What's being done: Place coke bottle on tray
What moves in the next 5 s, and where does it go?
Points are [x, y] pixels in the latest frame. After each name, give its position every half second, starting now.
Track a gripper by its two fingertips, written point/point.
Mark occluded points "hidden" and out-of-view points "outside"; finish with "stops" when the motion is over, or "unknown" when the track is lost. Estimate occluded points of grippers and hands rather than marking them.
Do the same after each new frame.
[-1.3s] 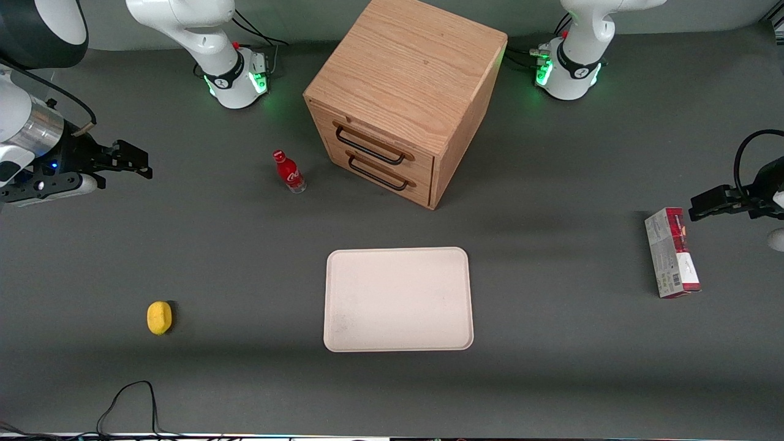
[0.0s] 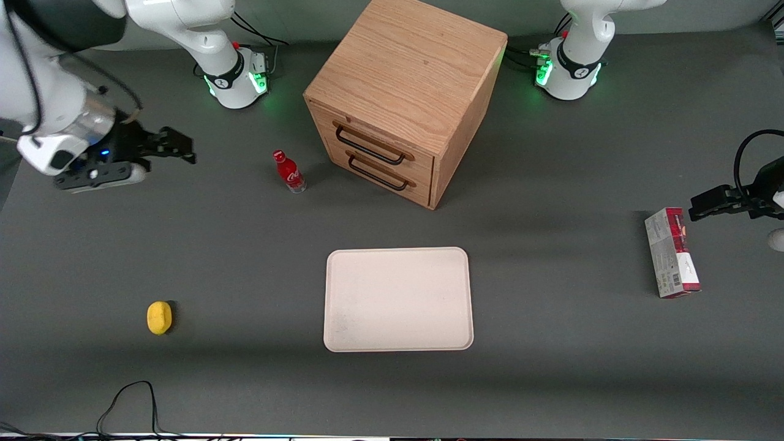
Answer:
red coke bottle: [289, 172] [289, 172] [289, 172] [289, 172] [289, 172] [289, 172] [291, 172] [287, 174] [261, 179] [243, 205] [281, 264]
gripper: [152, 167]/[194, 160] [190, 124]/[235, 121] [221, 125]/[261, 122] [248, 131]/[282, 127] [261, 146]/[294, 143] [267, 156]/[298, 153] [274, 157]/[294, 156] [277, 157]/[288, 156] [234, 158]/[247, 158] [216, 186]/[231, 186] [258, 258]/[272, 260]

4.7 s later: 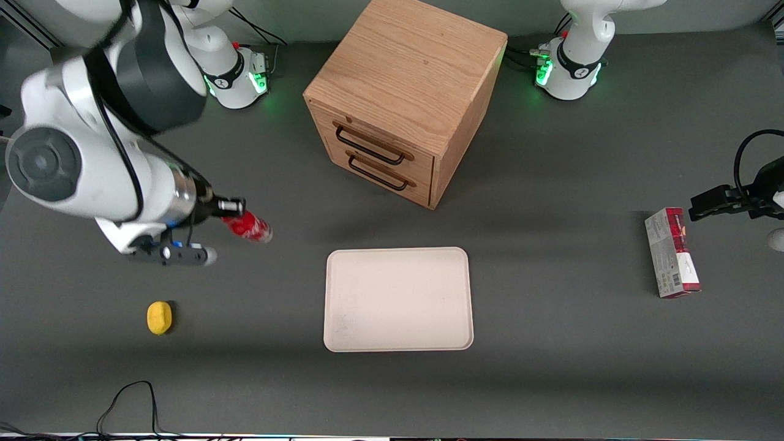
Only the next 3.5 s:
red coke bottle: [247, 227] [304, 291] [334, 314] stops
gripper: [226, 214]/[241, 215] [285, 278]/[298, 281] [318, 299]/[330, 302] [320, 300]/[332, 303] [308, 300]/[340, 306] [286, 271]/[326, 277] [194, 210]/[235, 213] [155, 188]/[196, 189]

